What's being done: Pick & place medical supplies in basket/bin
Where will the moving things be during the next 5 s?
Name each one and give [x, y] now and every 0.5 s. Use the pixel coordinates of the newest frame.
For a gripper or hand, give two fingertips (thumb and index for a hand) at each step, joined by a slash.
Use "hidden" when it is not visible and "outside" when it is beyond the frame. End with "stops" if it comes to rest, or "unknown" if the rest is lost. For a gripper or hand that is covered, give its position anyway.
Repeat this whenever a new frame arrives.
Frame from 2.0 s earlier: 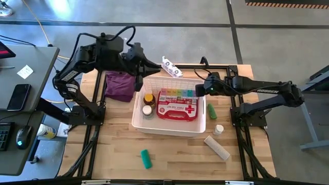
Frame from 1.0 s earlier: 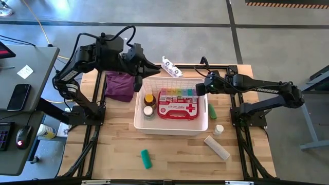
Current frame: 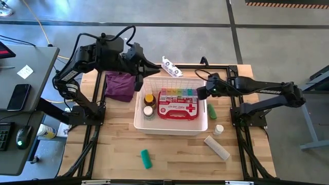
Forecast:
white patterned wipes packet: [172, 68] [172, 68] [172, 68] [172, 68] [172, 68] [172, 68] [172, 68] [172, 68] [172, 68] [171, 66] [169, 60]
human hand: outside outside outside outside outside [132, 176]/[121, 167] [149, 174]/[140, 165] [157, 175]/[149, 168] [162, 175]/[154, 169] [161, 174]/[154, 168] outside
robot's left gripper: [159, 68]/[160, 71] [156, 71]/[157, 74] [152, 73]/[153, 76] [166, 62]/[167, 63] [161, 43]/[163, 44] [152, 39]/[157, 39] [157, 48]/[163, 50] [162, 55]/[168, 56] [162, 57]/[167, 58] [162, 57]/[166, 58] [166, 61]/[166, 61]
robot's right gripper: [200, 91]/[205, 89] [205, 86]/[210, 86] [202, 84]/[206, 82] [205, 101]/[207, 98] [206, 92]/[208, 88] [211, 71]/[214, 70] [201, 72]/[205, 72] [196, 80]/[198, 79] [195, 86]/[197, 85] stops

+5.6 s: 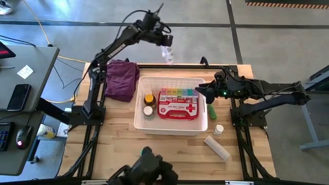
white patterned wipes packet: [167, 53] [177, 60] [187, 66] [179, 73] [172, 81] [173, 95] [177, 109] stops
robot's left gripper: [172, 43]/[172, 43] [177, 35]/[178, 35] [185, 48]/[186, 48] [185, 63]/[185, 63] [173, 81]/[173, 82] [174, 81]/[174, 81] [189, 82]/[189, 82] [176, 90]/[180, 92] [173, 96]/[181, 101] [178, 96]/[188, 99] [188, 93]/[197, 95]
robot's right gripper: [195, 88]/[198, 85] [198, 81]/[201, 79] [201, 79]/[203, 75] [201, 79]/[205, 74] [207, 75]/[211, 71] [214, 73]/[219, 70] [215, 73]/[220, 71] [215, 76]/[220, 73] [214, 81]/[218, 78] [214, 93]/[217, 88] [221, 92]/[223, 87]

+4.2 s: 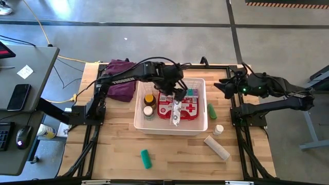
robot's left gripper: [172, 95]/[182, 100] [183, 96]/[193, 98] [182, 95]/[192, 97] [176, 97]/[188, 97] [174, 107]/[187, 106] [169, 102]/[181, 104] [172, 103]/[184, 106] [170, 103]/[179, 105] [175, 104]/[179, 106] [182, 101]/[184, 105] [184, 104]/[184, 108]
robot's right gripper: [213, 84]/[217, 81] [216, 94]/[219, 89] [222, 87]/[225, 83] [222, 95]/[223, 88] [224, 100]/[224, 93] [222, 93]/[225, 87] [221, 92]/[224, 86] stops

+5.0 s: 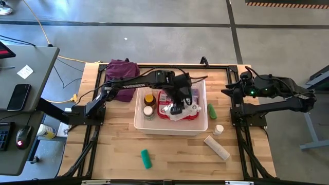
white patterned wipes packet: [182, 109] [179, 109] [181, 112] [178, 113] [176, 115] [173, 116] [173, 116] [173, 116] [173, 116] [175, 116] [183, 115]
robot's left gripper: [184, 104]/[184, 108] [183, 105]/[182, 110] [183, 108]/[182, 113] [185, 113]/[183, 119] [187, 111]/[185, 117] [182, 111]/[181, 117] [178, 109]/[177, 115] [176, 103]/[177, 113] [178, 107]/[179, 116] [180, 114]/[180, 115] [188, 113]/[188, 113]
robot's right gripper: [220, 91]/[224, 87] [221, 88]/[225, 85] [221, 87]/[225, 84] [221, 87]/[225, 84] [221, 87]/[225, 85] [220, 88]/[224, 85] [216, 91]/[221, 88] [215, 94]/[219, 91] stops

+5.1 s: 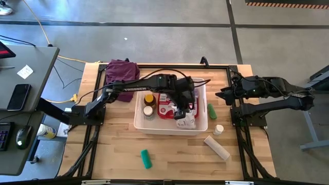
white patterned wipes packet: [185, 115] [176, 115] [174, 116] [174, 116] [174, 116] [174, 116] [174, 116] [174, 116] [177, 115] [180, 113] [177, 93]
robot's left gripper: [189, 112]/[189, 113] [181, 114]/[181, 115] [177, 113]/[177, 120] [183, 111]/[184, 117] [184, 109]/[184, 115] [185, 114]/[185, 115] [186, 108]/[186, 111] [180, 106]/[182, 114] [181, 111]/[181, 113] [184, 109]/[184, 109] [177, 80]/[178, 80]

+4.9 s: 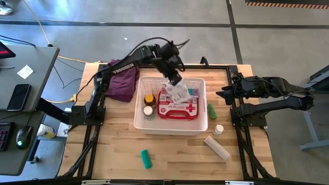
white patterned wipes packet: [177, 90] [178, 107] [178, 108] [178, 109] [178, 109] [178, 109] [177, 109] [168, 108] [168, 109] [170, 114] [170, 115]
robot's left gripper: [180, 81]/[180, 81] [168, 87]/[171, 89] [178, 92]/[178, 95] [183, 97]/[180, 104] [186, 93]/[182, 102] [182, 92]/[179, 99] [179, 93]/[177, 98] [171, 96]/[171, 96] [170, 96]/[170, 96] [183, 105]/[183, 106] [170, 90]/[171, 93]
robot's right gripper: [215, 93]/[220, 89] [215, 92]/[220, 88] [215, 92]/[221, 87] [214, 90]/[219, 86] [202, 103]/[205, 97] stops

